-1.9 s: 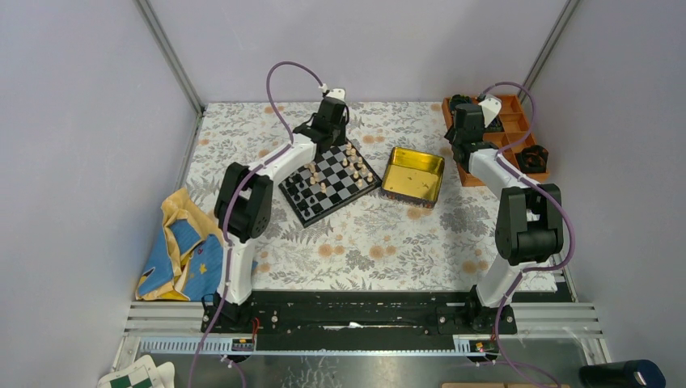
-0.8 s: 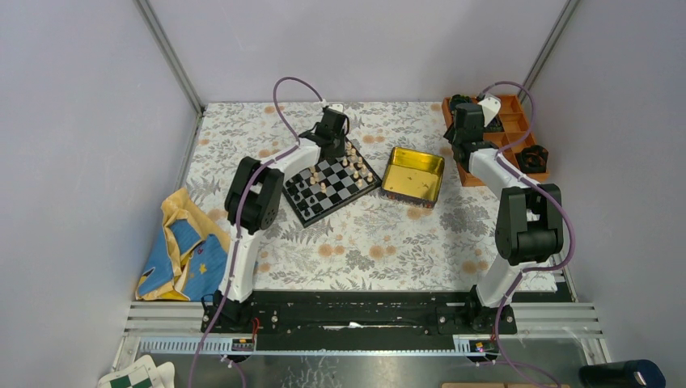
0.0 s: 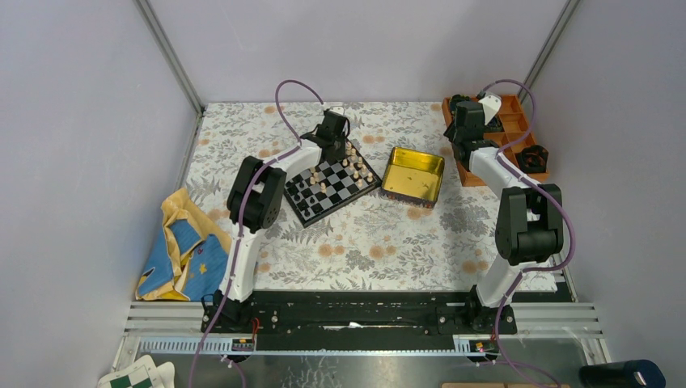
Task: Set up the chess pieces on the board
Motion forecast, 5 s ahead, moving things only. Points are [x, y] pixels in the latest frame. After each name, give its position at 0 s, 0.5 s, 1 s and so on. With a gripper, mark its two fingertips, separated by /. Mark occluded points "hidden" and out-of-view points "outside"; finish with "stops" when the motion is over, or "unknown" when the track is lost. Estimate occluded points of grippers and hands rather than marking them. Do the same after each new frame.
gold metal tin: [413, 177] [413, 177] [413, 177] [413, 177] [413, 177] [413, 177] [414, 177] [417, 178] [426, 183] [424, 187] [418, 186]
left gripper: [336, 158]/[342, 158] [336, 158]/[342, 158] [333, 155]/[343, 155] [326, 138]/[336, 140] [319, 135]/[328, 137] [315, 140]/[325, 142] [314, 144]/[324, 146] [314, 146]/[324, 148] [319, 147]/[329, 149] [324, 146]/[334, 148] [328, 144]/[337, 146]
right gripper: [447, 134]/[460, 137] [447, 133]/[460, 136] [446, 132]/[459, 135] [443, 147]/[455, 151] [434, 167]/[446, 171] [433, 181]/[444, 185] [435, 183]/[443, 186] [438, 187]/[446, 191] [449, 205]/[456, 209] stops

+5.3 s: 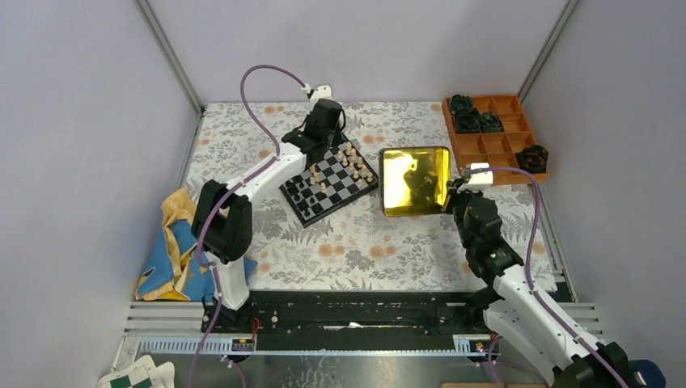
gold metal tin: [414, 181] [412, 178] [410, 169] [403, 177] [396, 183] [396, 184] [399, 185] [401, 183] [405, 169] [405, 159] [401, 150]
left gripper: [329, 144]/[339, 146] [327, 141]/[337, 144] [325, 143]/[338, 143] [341, 147]/[357, 144] [366, 165]/[384, 157] [371, 172]/[388, 164] [372, 175]/[386, 166] [373, 175]/[385, 168] [378, 167]/[387, 165] [376, 156]/[384, 157] [369, 146]/[376, 147]
right gripper: [445, 199]/[452, 199] [438, 189]/[446, 188] [431, 175]/[440, 172] [424, 170]/[432, 166] [416, 166]/[423, 162] [415, 164]/[423, 160] [417, 164]/[425, 159] [420, 162]/[428, 158] [425, 158]/[435, 157] [436, 154]/[448, 155] [448, 153]/[462, 154]

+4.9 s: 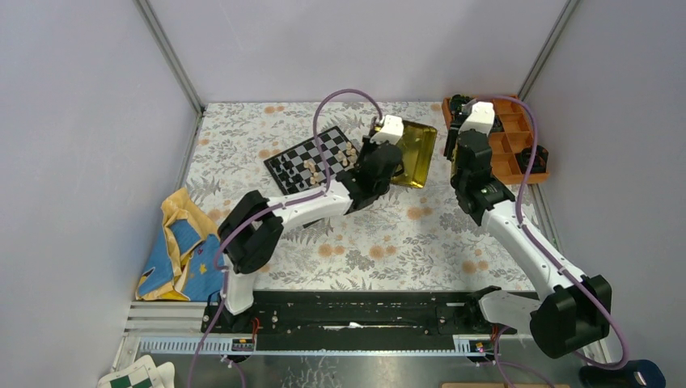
gold metal tin: [403, 152] [389, 142] [379, 142] [392, 143] [401, 126] [396, 101] [407, 123] [408, 139] [404, 152] stops
left gripper: [372, 147]/[379, 148] [351, 142]/[358, 143] [337, 144]/[345, 145] [346, 135]/[354, 138] [358, 125]/[366, 127] [364, 110]/[371, 112] [376, 128]/[383, 129] [379, 139]/[387, 140] [381, 140]/[390, 141] [377, 133]/[390, 134] [351, 116]/[367, 115]
right gripper: [447, 151]/[461, 152] [454, 159]/[468, 161] [456, 159]/[470, 161] [454, 153]/[468, 155] [454, 144]/[468, 146] [453, 134]/[467, 136] [452, 134]/[466, 136] [451, 135]/[465, 138] [451, 137]/[465, 139] [446, 132]/[460, 134] [414, 123]/[428, 126]

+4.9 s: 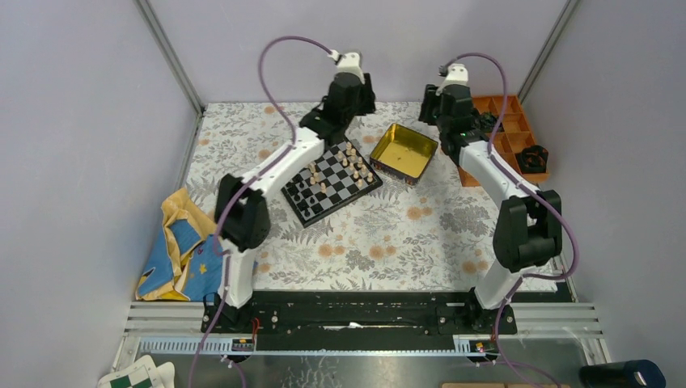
left gripper: [358, 113]/[374, 111] [309, 138]/[325, 138] [295, 155]/[311, 153] [291, 162]/[307, 159] [290, 164]/[307, 161] [292, 166]/[308, 162] [294, 173]/[310, 169] [306, 185]/[320, 182] [316, 186]/[328, 185] stops
right gripper: [421, 120]/[435, 123] [369, 138]/[383, 140] [333, 167]/[345, 171] [323, 180]/[334, 185] [319, 183]/[330, 188] [319, 183]/[330, 188] [325, 177]/[337, 181] [370, 160]/[382, 162] [382, 155]/[395, 156] stops

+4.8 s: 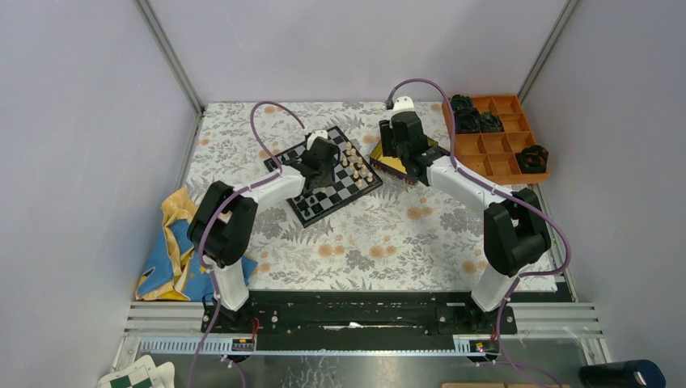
left gripper: [319, 188]/[327, 188] [319, 188]/[326, 188] [319, 188]/[325, 188] [318, 188]/[324, 188] [318, 185]/[325, 185] [324, 163]/[331, 164] [331, 141]/[337, 142] [333, 133]/[340, 135] [337, 138]/[343, 139] stops
right gripper: [384, 155]/[397, 156] [384, 155]/[397, 156] [384, 156]/[397, 157] [385, 158]/[398, 159] [387, 157]/[400, 158] [395, 150]/[407, 152] [402, 143]/[415, 145] [403, 137]/[416, 139] stops

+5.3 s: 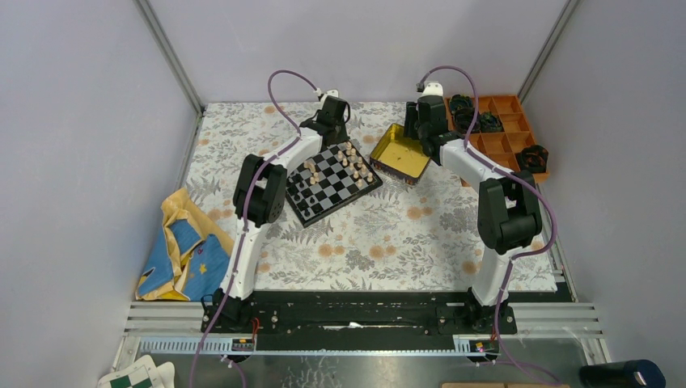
left gripper: [339, 141]/[345, 141] [339, 143]/[345, 142] [338, 141]/[346, 140] [331, 140]/[340, 140] [311, 150]/[320, 151] [307, 161]/[317, 161] stops
right gripper: [406, 136]/[419, 138] [406, 136]/[419, 138] [406, 136]/[419, 138] [407, 135]/[420, 137] [408, 132]/[421, 135] [406, 138]/[419, 140] [404, 142]/[417, 144] [398, 156]/[410, 158] stops

